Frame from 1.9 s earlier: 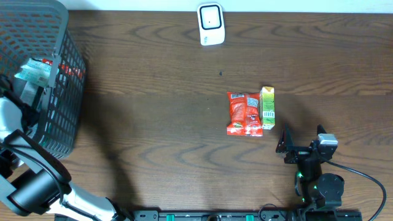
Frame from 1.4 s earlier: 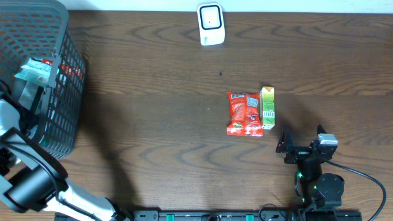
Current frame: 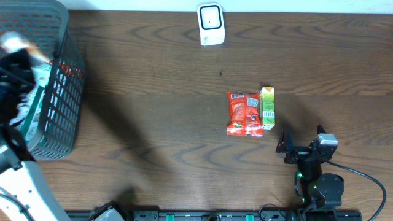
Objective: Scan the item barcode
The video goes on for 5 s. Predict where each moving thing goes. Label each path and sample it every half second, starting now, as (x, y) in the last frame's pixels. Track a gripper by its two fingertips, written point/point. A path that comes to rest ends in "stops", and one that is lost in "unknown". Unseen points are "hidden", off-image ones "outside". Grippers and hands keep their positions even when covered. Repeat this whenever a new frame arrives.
small orange packet: (22, 47) (149, 65) (184, 95) (200, 106) stops
robot's left gripper: (33, 48)/(35, 47) (151, 64)/(152, 64) (186, 92)/(188, 92) (192, 101)/(211, 101) (186, 96)/(203, 97) (174, 101)/(189, 100) (160, 71)/(177, 69) (22, 18)/(48, 2) outside/(5, 42) (9, 79)/(23, 58) (19, 87)/(31, 67)

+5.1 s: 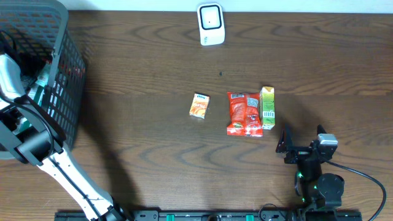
small orange packet: (200, 106) (200, 106) (200, 106) (200, 106) (200, 106) (200, 106) (201, 106) (208, 108) (220, 113) stops
light teal wipes pack: (36, 72) (36, 72) (33, 68) (62, 72) (112, 82) (163, 92) (176, 100) (189, 108) (202, 113) (205, 116) (204, 117)
robot's left gripper: (20, 85)/(31, 68) (25, 82)/(32, 72) (26, 76)/(27, 74) outside (82, 41)/(84, 40) (166, 90)/(168, 90) (171, 101)/(173, 101) (188, 107)/(190, 107) (202, 115)/(204, 115) (200, 119)/(215, 119) (199, 106)/(202, 106)

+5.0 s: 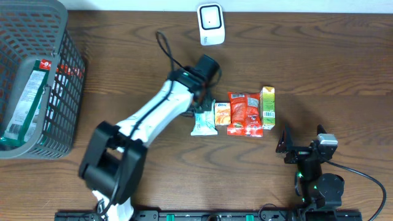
red Nescafe stick sachet: (61, 68) (61, 68) (61, 68) (61, 68) (61, 68) (61, 68) (61, 68) (57, 66) (45, 59) (34, 52) (67, 56)
robot's left gripper: (199, 106)/(202, 106) (202, 124)/(203, 124) (202, 128)/(203, 128) (190, 92)/(200, 92) (62, 33)/(82, 19) (9, 66)/(24, 43) (23, 77)/(38, 58) (33, 70)/(43, 50) (52, 73)/(58, 63) (43, 60)/(43, 59) (36, 62)/(36, 61)

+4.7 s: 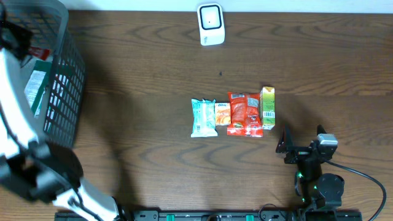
red Nescafe stick sachet: (29, 50) (92, 61) (147, 70) (160, 69) (168, 67) (181, 68) (193, 69) (200, 70) (201, 74) (214, 76) (208, 73)
robot's left gripper: (11, 43)/(11, 42) (86, 59)/(87, 58) (149, 65)/(150, 65) (162, 64)/(163, 64) (168, 62)/(169, 62) (185, 63)/(185, 63) (196, 64)/(197, 64) (202, 66)/(202, 66) (196, 62)/(202, 62) (170, 54)/(186, 53) (122, 65)/(138, 58)
robot's right gripper: (284, 125)/(316, 126) (284, 125)/(316, 126) (284, 125)/(316, 126) (275, 126)/(303, 123) (260, 113)/(281, 105) (230, 106)/(231, 101) (202, 104)/(205, 98) (191, 99)/(194, 94) (192, 98)/(192, 98) (211, 106)/(211, 106) (219, 91)/(219, 91)

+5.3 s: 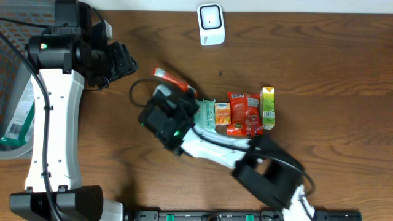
red Nescafe stick sachet: (174, 82) (165, 88) (169, 87) (169, 87) (169, 87) (169, 87) (169, 87) (169, 88) (168, 90) (167, 93) (172, 92)
robot's left gripper: (121, 68)/(138, 61) (119, 69)/(136, 63) (119, 69)/(136, 62) (118, 64)/(136, 58) (122, 68)/(138, 61) (137, 73)/(151, 67) (142, 85)/(148, 83) (143, 85)/(149, 82) (143, 85)/(149, 82) (143, 85)/(149, 83) (139, 83)/(151, 79)
robot's right gripper: (189, 90)/(189, 90) (180, 95)/(180, 95) (178, 106)/(183, 92) (177, 101)/(190, 84) (188, 98)/(202, 85) (181, 93)/(196, 83) (179, 88)/(193, 82) (179, 89)/(192, 85) (177, 88)/(186, 87) (180, 93)/(181, 93) (183, 98)/(183, 98)

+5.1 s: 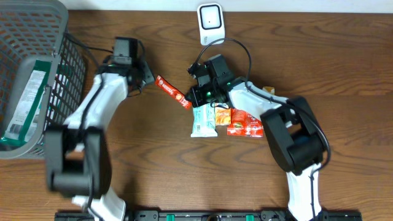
red Nescafe stick sachet: (173, 92) (174, 92) (174, 92) (174, 92) (175, 86) (176, 81) (175, 78) (166, 88) (157, 99) hidden hidden
robot's left gripper: (136, 77)/(148, 72) (130, 76)/(144, 71) (130, 81)/(144, 76) (130, 83)/(144, 77) (130, 83)/(144, 78) (136, 86)/(150, 80) (161, 70)/(170, 67) (168, 68)/(171, 67) (160, 81)/(161, 81) (141, 78)/(142, 78) (155, 90)/(157, 90)
robot's right gripper: (186, 98)/(186, 98) (182, 103)/(187, 99) (177, 93)/(185, 87) (177, 98)/(185, 92) (180, 97)/(181, 96) (179, 97)/(179, 97) (179, 86)/(179, 86) (174, 85)/(174, 85) (179, 85)/(185, 80) (237, 81)/(248, 82) (283, 80)/(297, 84)

